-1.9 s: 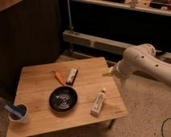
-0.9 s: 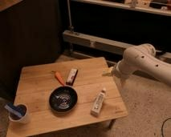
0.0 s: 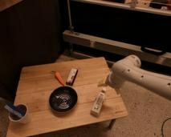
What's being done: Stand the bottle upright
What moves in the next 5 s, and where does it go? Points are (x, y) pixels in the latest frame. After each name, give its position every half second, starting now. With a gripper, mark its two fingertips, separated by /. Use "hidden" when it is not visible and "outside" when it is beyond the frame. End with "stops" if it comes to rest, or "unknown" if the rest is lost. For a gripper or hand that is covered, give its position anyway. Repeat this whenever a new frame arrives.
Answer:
clear plastic bottle with white cap: (98, 103) (98, 103) (98, 103) (98, 103) (98, 103) (98, 102) (97, 96) (95, 90) (94, 88) (94, 87) (96, 82)
robot's right gripper: (114, 94)/(97, 88) (106, 100)/(88, 96) (104, 103)/(87, 99) (105, 99)/(89, 94) (104, 100)/(89, 95) (100, 98)/(95, 96) (93, 92)/(92, 92) (92, 84)/(91, 84) (91, 84)/(90, 84) (91, 84)/(90, 84) (93, 78)/(93, 78)

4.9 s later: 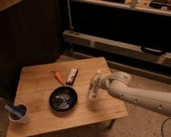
clear plastic bottle with white cap: (95, 86) (98, 67) (103, 46) (99, 49) (96, 52) (97, 53) (97, 54) (97, 54) (97, 54) (99, 55) (101, 58)
robot's right gripper: (93, 81)/(92, 81) (95, 62)/(94, 62) (100, 44)/(99, 44) (96, 50)/(95, 50) (95, 51)/(94, 52) (95, 52)/(95, 53) (96, 54)/(95, 54) (96, 54)/(95, 54) (97, 54)/(96, 55) (99, 55)/(98, 56) (100, 59)/(99, 59)

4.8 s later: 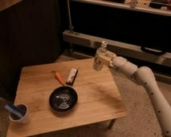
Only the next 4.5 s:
clear plastic bottle with white cap: (100, 57) (101, 60) (102, 64) (103, 67) (103, 71) (103, 74) (103, 76) (102, 79) (101, 82) (100, 84)
robot's right gripper: (100, 57)/(99, 58) (100, 61)/(99, 62) (101, 64)/(100, 65) (102, 67)/(101, 68) (101, 71)/(101, 72) (102, 74)/(101, 75) (102, 76)/(101, 77) (102, 76)/(99, 81) (104, 77)/(96, 88) (106, 80)/(97, 91)

